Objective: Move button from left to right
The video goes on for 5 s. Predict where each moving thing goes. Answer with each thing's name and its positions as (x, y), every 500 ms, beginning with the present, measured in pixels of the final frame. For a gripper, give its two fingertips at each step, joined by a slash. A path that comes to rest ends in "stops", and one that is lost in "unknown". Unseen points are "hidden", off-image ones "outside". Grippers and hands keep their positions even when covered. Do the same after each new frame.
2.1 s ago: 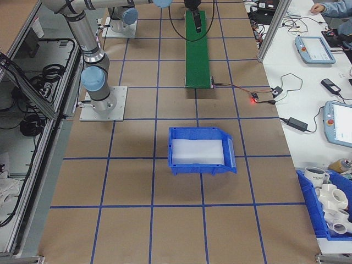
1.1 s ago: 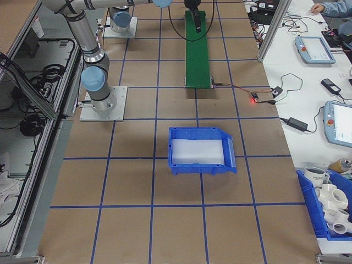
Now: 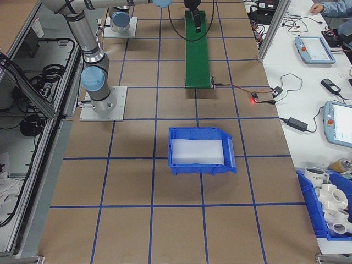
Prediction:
green-capped white push button: hidden hidden (195, 27) (196, 35) (196, 40) hidden hidden hidden (197, 73) (202, 73) (209, 75)
black robot gripper: (199, 32)/(199, 30) (199, 33)/(199, 31) (199, 35)/(199, 32) (205, 49)/(205, 46) (208, 62)/(208, 58) (208, 72)/(208, 68) (202, 73)/(202, 69) (199, 73)/(199, 70) (198, 75)/(198, 72) (203, 77)/(203, 74) (210, 80)/(210, 76)

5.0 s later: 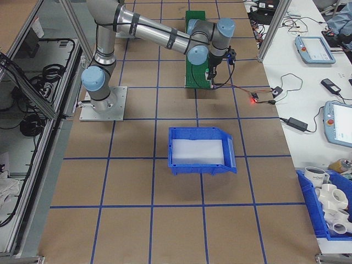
green-capped white push button: (208, 74) (210, 88) (208, 113) (206, 138) (205, 142) (203, 146) (202, 149) stops
black robot gripper: (210, 79)/(210, 75) (210, 94)/(210, 90) (210, 119)/(210, 114) (209, 144)/(208, 140) (207, 148)/(207, 143) (206, 152)/(206, 147) (205, 154)/(205, 150) (209, 151)/(209, 145) (208, 126)/(208, 121) (201, 78)/(201, 74) (197, 45)/(197, 42)

